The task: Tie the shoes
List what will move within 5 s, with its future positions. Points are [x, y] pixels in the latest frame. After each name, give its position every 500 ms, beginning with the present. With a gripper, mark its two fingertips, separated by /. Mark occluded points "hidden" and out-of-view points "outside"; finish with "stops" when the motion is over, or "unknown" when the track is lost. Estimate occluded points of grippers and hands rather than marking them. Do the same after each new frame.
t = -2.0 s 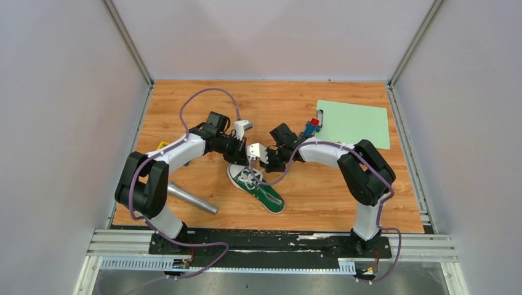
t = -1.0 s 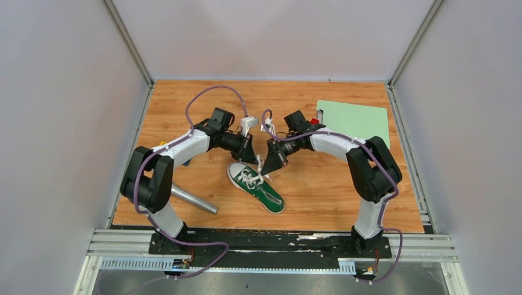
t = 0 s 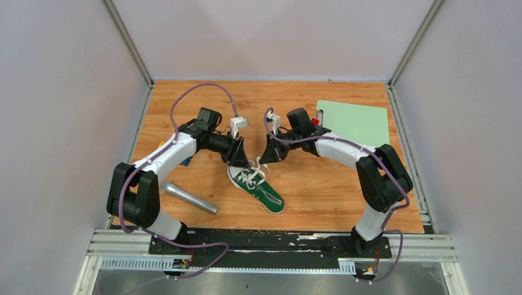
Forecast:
robot's left gripper: [248, 163]/[251, 167] [244, 161]/[248, 167] [253, 162]/[256, 168] [256, 172]/[256, 172] [256, 172]/[256, 172] [253, 174]/[253, 174] [254, 172]/[254, 172] [255, 170]/[255, 170] [254, 172]/[254, 172] [255, 176]/[255, 176] [251, 180]/[251, 180]
robot's right gripper: [260, 162]/[260, 162] [256, 154]/[257, 154] [257, 155]/[257, 155] [257, 157]/[257, 157] [251, 172]/[251, 172] [250, 174]/[250, 173] [247, 173]/[247, 173] [251, 178]/[251, 177] [262, 181]/[261, 175] [271, 180]/[270, 173] [264, 181]/[262, 171]

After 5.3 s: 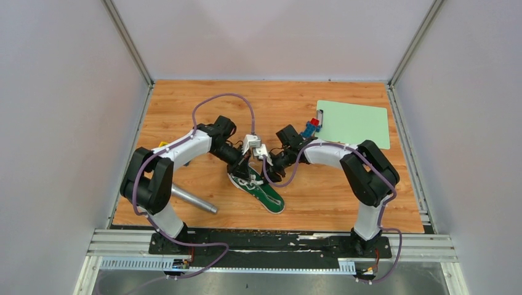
robot's left gripper: [251, 181]/[251, 181] [249, 177]/[250, 178] [247, 175]/[248, 179] [243, 176]/[244, 181] [239, 169]/[241, 174] [244, 157]/[249, 160] [252, 164]/[252, 164] [221, 163]/[221, 163] [216, 190]/[216, 190] [240, 172]/[240, 172] [216, 166]/[216, 166]
robot's right gripper: [262, 184]/[260, 178] [270, 173]/[270, 172] [273, 174]/[273, 170] [260, 182]/[259, 177] [266, 177]/[266, 176] [275, 174]/[275, 173] [277, 174]/[277, 174] [298, 166]/[298, 166] [309, 169]/[309, 168] [309, 173]/[310, 173] [310, 173]/[311, 173]

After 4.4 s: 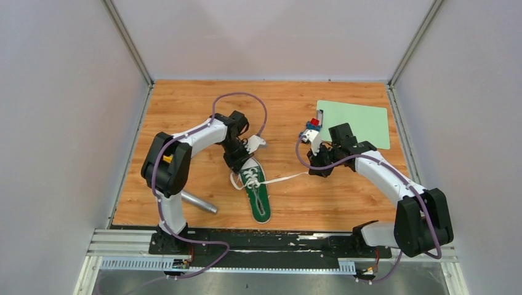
robot's left gripper: [238, 174]/[238, 174] [218, 166]/[218, 166] [185, 182]/[185, 182] [183, 187]/[183, 187] [202, 167]/[205, 172] [229, 168]/[234, 173] [249, 177]/[250, 178] [249, 166]/[250, 166] [220, 128]/[231, 143] [230, 160]/[235, 166] [232, 159]/[237, 166]
robot's right gripper: [309, 173]/[310, 173] [310, 173]/[310, 173] [321, 175]/[321, 174] [332, 178]/[333, 177] [293, 169]/[296, 164] [272, 195]/[276, 192] [265, 188]/[268, 188] [272, 174]/[275, 175] [301, 129]/[315, 114] [271, 190]/[277, 184] [265, 200]/[270, 197]

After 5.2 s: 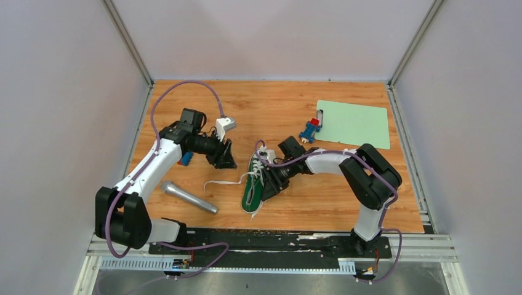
robot's left gripper: [232, 160]/[237, 166] [236, 168]/[241, 174] [243, 175]/[246, 181] [245, 176]/[245, 176] [241, 175]/[241, 175] [242, 176]/[242, 176] [234, 173]/[234, 173] [238, 171]/[243, 177] [238, 172]/[245, 178] [249, 182]/[253, 188] [241, 165]/[246, 174]
robot's right gripper: [262, 200]/[267, 196] [266, 198]/[266, 198] [274, 190]/[274, 190] [293, 174]/[294, 174] [295, 178]/[296, 178] [300, 170]/[300, 170] [313, 161]/[313, 162] [294, 171]/[297, 170] [276, 167]/[282, 167] [267, 165]/[274, 164] [264, 159]/[270, 159]

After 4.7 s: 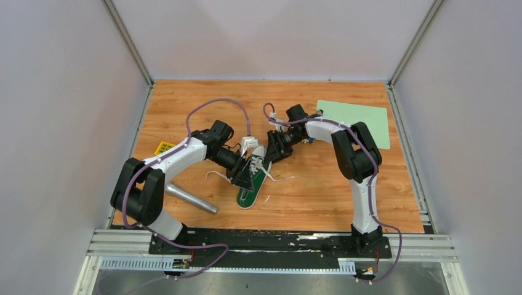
green sneaker with white laces: [252, 177] [254, 176] [254, 176] [248, 183] [241, 191] [250, 192] [251, 191] [246, 192] [235, 192] [230, 190] [230, 190]
silver microphone: [189, 197] [189, 197] [189, 197] [189, 197] [189, 197] [189, 197] [189, 197] [189, 197] [168, 188] [149, 180] [149, 180]
robot's left gripper: [250, 183]/[254, 189] [230, 164]/[235, 175] [235, 176]/[237, 186] [241, 180]/[241, 180] [242, 185]/[242, 185] [242, 187]/[242, 187] [234, 179]/[237, 181] [229, 180]/[232, 180] [239, 167]/[242, 167] [227, 154]/[232, 156] [225, 181]/[232, 177]
robot's right gripper: [264, 162]/[271, 163] [277, 153]/[284, 151] [319, 140]/[329, 127] [322, 143]/[332, 130] [289, 158]/[292, 144] [276, 181]/[276, 167] [268, 184]/[271, 170] [270, 204]/[273, 190] [267, 196]/[270, 184] [263, 194]/[267, 180] [251, 185]/[257, 174]

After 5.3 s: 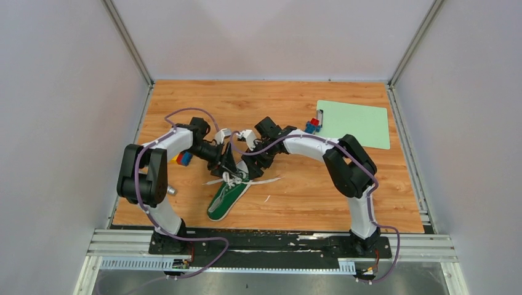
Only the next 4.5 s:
green sneaker with white laces: [229, 192] [232, 190] [232, 190] [232, 190] [232, 190] [232, 190] [240, 181] [246, 174] stops
robot's left gripper: [233, 178]/[239, 175] [235, 167]/[241, 164] [215, 158]/[220, 162] [214, 188]/[217, 195] [227, 179]/[231, 185] [231, 186]/[231, 186] [245, 165]/[245, 165] [243, 163]/[247, 165] [240, 151]/[242, 158] [240, 161]/[241, 165]
robot's right gripper: [251, 177]/[258, 168] [253, 166]/[260, 157] [255, 163]/[261, 152] [266, 173]/[271, 160] [267, 171]/[272, 158] [270, 171]/[275, 157] [272, 169]/[277, 155] [273, 169]/[278, 155] [275, 160]/[279, 145] [273, 161]/[277, 147]

